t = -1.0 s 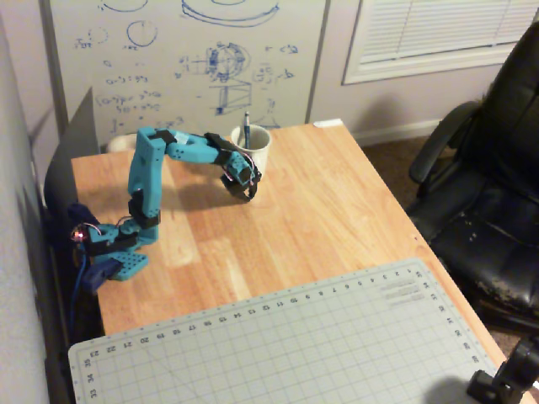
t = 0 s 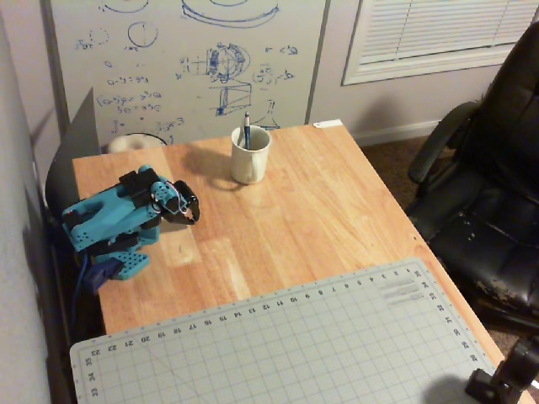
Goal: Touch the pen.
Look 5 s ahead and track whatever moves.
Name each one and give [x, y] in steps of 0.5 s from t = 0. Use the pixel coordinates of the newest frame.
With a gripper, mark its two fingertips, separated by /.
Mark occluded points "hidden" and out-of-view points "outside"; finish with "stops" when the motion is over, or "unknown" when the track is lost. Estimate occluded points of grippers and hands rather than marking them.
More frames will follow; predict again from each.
robot gripper: [191, 224]/[196, 221] [191, 224]/[196, 221] [191, 224]/[196, 221] [191, 224]/[196, 221] [193, 222]/[197, 219] [204, 198]/[208, 195] [221, 160]/[225, 156] [235, 129]/[239, 125] [238, 126]/[243, 122] [242, 123]/[246, 119] [244, 121]/[248, 118]

